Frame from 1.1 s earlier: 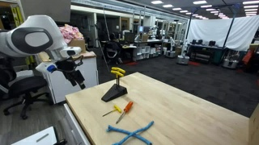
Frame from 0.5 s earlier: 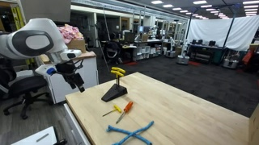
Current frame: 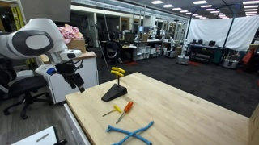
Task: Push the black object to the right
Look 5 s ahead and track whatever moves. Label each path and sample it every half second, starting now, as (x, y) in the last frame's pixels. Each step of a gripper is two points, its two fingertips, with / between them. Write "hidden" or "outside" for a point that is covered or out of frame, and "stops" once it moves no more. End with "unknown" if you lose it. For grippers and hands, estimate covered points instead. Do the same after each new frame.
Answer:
gripper: (83, 90)/(75, 88) (83, 89)/(75, 87) (83, 77)/(75, 75) (90, 76)/(85, 74) (94, 75)/(92, 74) (94, 75)/(94, 75) (100, 81)/(100, 81) (103, 81)/(103, 81) (108, 85)/(108, 85) (111, 87)/(111, 87) (112, 88)/(112, 88)

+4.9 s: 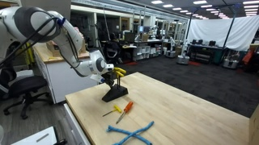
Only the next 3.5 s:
black hex key stand: (116, 91) (118, 93) (122, 95) (126, 98) (129, 101) (130, 103) stops
small yellow T-handle hex key: (115, 110) (115, 110) (115, 110) (117, 114) (120, 118) (122, 120) stops
orange-handled screwdriver: (126, 110) (126, 110) (126, 110) (127, 112) (131, 115) (133, 117) stops
gripper: (112, 88)/(112, 88) (114, 89)/(114, 89) (117, 92)/(117, 92) (121, 94)/(121, 94) (125, 97)/(125, 97) (125, 99)/(125, 99) (111, 95)/(111, 95) (103, 89)/(103, 89)

